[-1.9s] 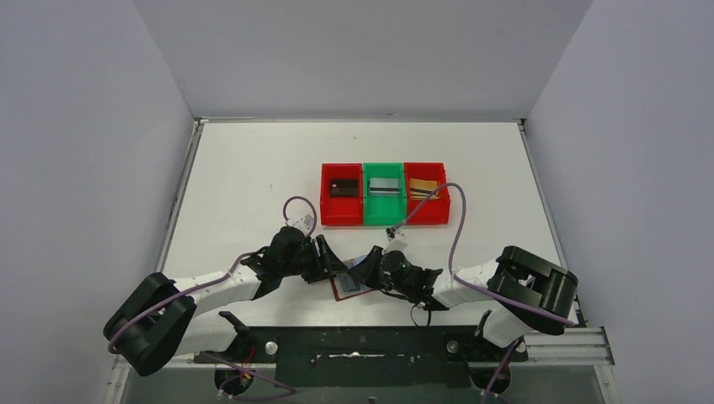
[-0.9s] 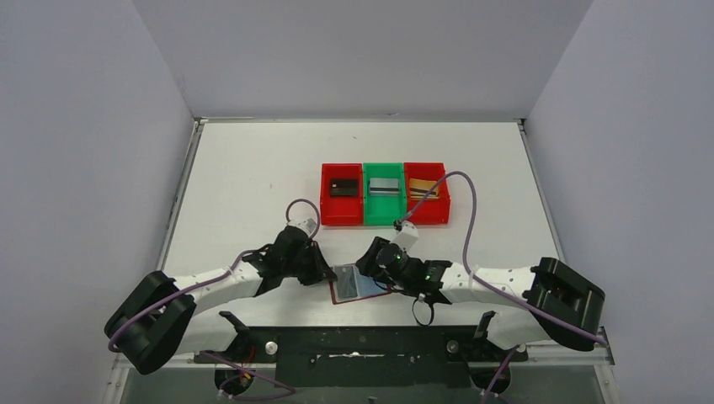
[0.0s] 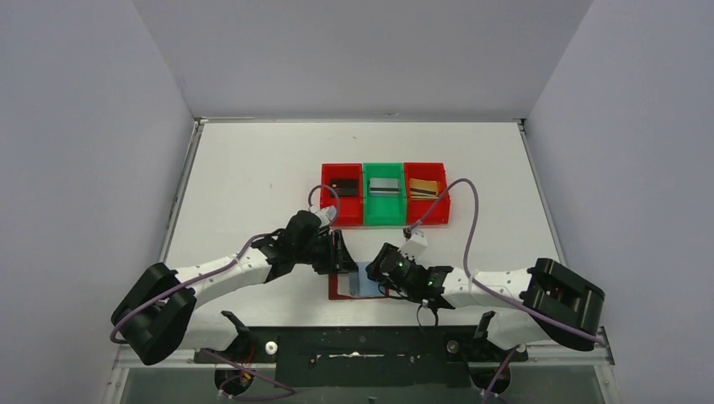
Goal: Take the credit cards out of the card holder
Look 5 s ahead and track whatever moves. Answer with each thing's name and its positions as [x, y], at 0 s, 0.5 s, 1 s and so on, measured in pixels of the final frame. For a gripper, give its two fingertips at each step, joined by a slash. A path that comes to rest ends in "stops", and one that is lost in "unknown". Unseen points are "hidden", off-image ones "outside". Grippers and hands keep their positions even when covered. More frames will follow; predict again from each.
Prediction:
black credit card: [354, 280] [366, 283] [370, 281] [370, 281] [370, 281] [370, 282] [366, 283] [362, 285] stops
robot's left gripper: [349, 270]/[357, 268] [369, 275]/[379, 275] [346, 273]/[356, 272] [333, 258]/[345, 257] [353, 267]/[364, 266] [335, 285]/[346, 283] [333, 288]/[343, 286] [326, 292]/[337, 290] [332, 267]/[343, 265] [334, 289]/[344, 287] [334, 292]/[344, 290]
robot's right gripper: [368, 269]/[383, 274] [375, 273]/[388, 280] [382, 272]/[396, 279] [384, 269]/[399, 275] [387, 274]/[402, 282] [378, 274]/[395, 282] [374, 268]/[387, 273] [365, 277]/[375, 279] [361, 280]/[370, 282] [364, 280]/[381, 286] [364, 276]/[387, 285]

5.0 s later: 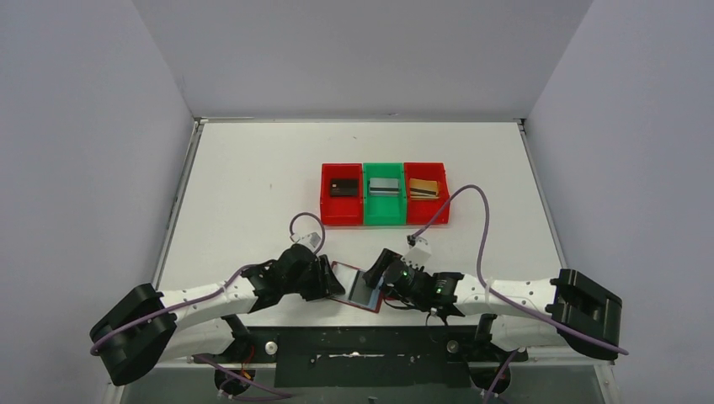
black credit card: [363, 289] [361, 288] [358, 287] [356, 286] [356, 286] [354, 286] [353, 286] stops
robot's left gripper: [333, 293]/[343, 290] [333, 298]/[342, 296] [334, 279]/[346, 276] [341, 291]/[349, 289] [343, 292]/[345, 291] [341, 291]/[342, 291] [341, 291]/[341, 291] [337, 288]/[342, 286] stops
robot's right gripper: [365, 276]/[387, 284] [369, 280]/[381, 285] [369, 278]/[378, 281] [366, 276]/[374, 280] [366, 277]/[374, 280] [363, 278]/[375, 281] [354, 280]/[360, 282] stops

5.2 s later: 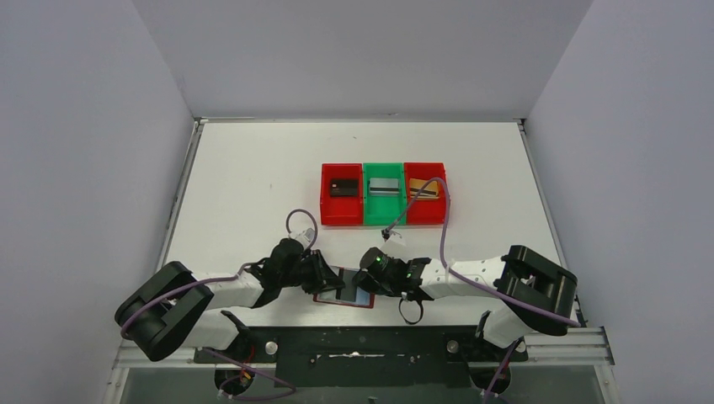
black credit card: [347, 286] [347, 285] [346, 285] [346, 285] [342, 284] [335, 279] [336, 274] [339, 270] [341, 267] stops
robot's left gripper: [341, 285]/[344, 283] [339, 284]/[341, 283] [338, 284]/[341, 282] [338, 282]/[339, 282] [333, 281]/[334, 280] [327, 275]/[328, 275] [326, 269]/[327, 269] [330, 266]/[330, 265] [334, 263]/[334, 263] stops
robot's right gripper: [354, 280]/[360, 282] [354, 280]/[360, 282] [354, 280]/[360, 282] [354, 280]/[360, 282] [354, 280]/[360, 282] [353, 280]/[359, 282] [358, 274]/[372, 277] [354, 273]/[370, 276] [347, 265]/[355, 267] stops

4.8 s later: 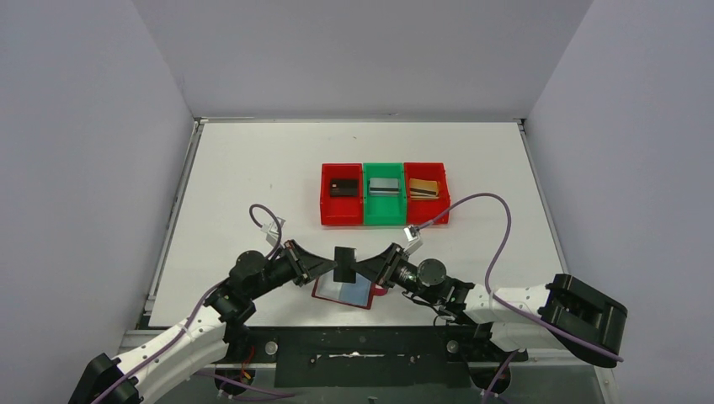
black credit card: [345, 264] [346, 264] [345, 264] [351, 261] [363, 243] [369, 229] hidden hidden hidden hidden hidden
robot's left gripper: [336, 262]/[336, 262] [337, 262]/[337, 261] [336, 263]/[337, 263] [326, 265]/[339, 257] [276, 248]/[303, 235] [250, 234]/[280, 224] [235, 231]/[265, 218] stops
robot's right gripper: [351, 265]/[354, 266] [350, 265]/[353, 267] [348, 266]/[350, 267] [352, 266]/[353, 267] [367, 244]/[370, 244] [365, 221]/[368, 219] [342, 205]/[343, 202] [344, 190]/[345, 187] [342, 190]/[343, 187] [344, 185]/[344, 182] [346, 185]/[346, 181]

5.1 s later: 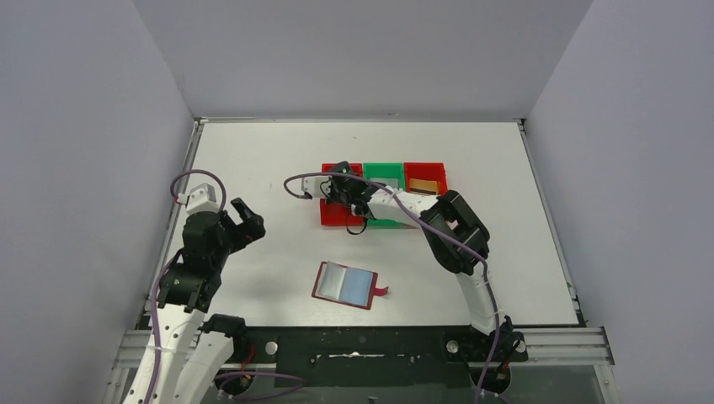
robot's right gripper: [346, 185]/[346, 181] [346, 189]/[347, 180] [346, 192]/[348, 176] [345, 193]/[351, 171] [342, 193]/[352, 170] [338, 191]/[351, 169] [333, 194]/[346, 171] [339, 182]/[370, 168] [353, 259]/[385, 259] [339, 279]/[373, 283] [342, 285]/[373, 290]

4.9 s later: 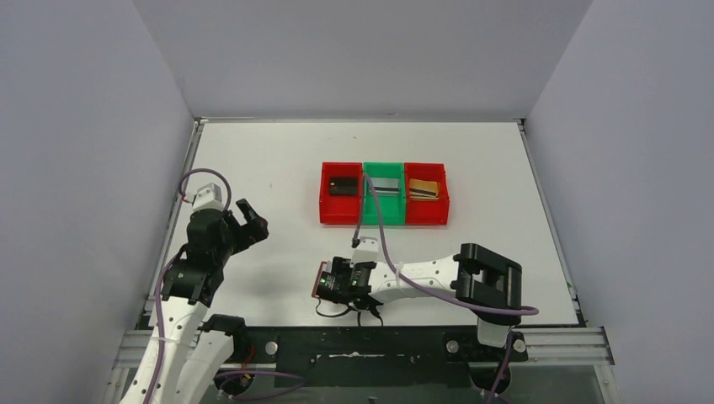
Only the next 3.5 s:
robot's left gripper: [235, 233]/[264, 220] [239, 233]/[267, 222] [240, 232]/[268, 221] [241, 232]/[269, 221] [241, 232]/[269, 220] [241, 232]/[269, 220] [235, 233]/[265, 220] [222, 209]/[254, 193]
robot's right gripper: [341, 285]/[373, 289] [346, 285]/[370, 288] [350, 284]/[370, 284] [356, 284]/[375, 280] [351, 281]/[378, 275] [365, 262]/[402, 265] [411, 236]/[448, 247] [454, 186]/[494, 201]

